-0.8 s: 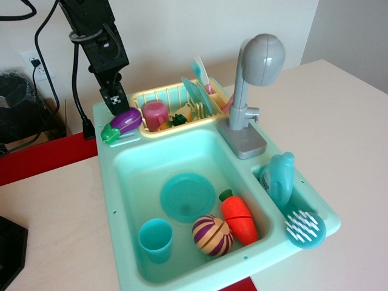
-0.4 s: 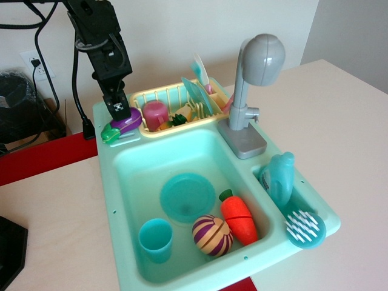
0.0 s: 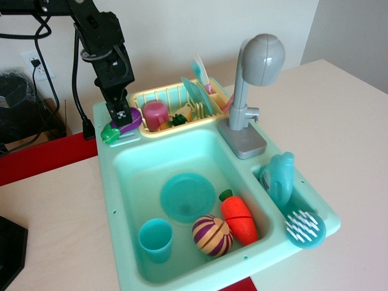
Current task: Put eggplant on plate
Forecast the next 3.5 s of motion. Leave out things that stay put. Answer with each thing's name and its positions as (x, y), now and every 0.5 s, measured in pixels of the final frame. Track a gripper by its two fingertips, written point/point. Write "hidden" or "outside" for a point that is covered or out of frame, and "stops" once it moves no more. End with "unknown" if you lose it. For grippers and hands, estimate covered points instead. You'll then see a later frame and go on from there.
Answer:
purple toy eggplant: (123, 124) (122, 125) (128, 129) (145, 137) (161, 144) (179, 168) (179, 183) (177, 192)
black robot gripper: (124, 126)/(119, 114) (127, 134)/(122, 119) (136, 142)/(130, 125) (153, 150)/(147, 133) (170, 158)/(164, 141) (188, 183)/(183, 166) (187, 199)/(183, 181) (183, 205)/(179, 186)

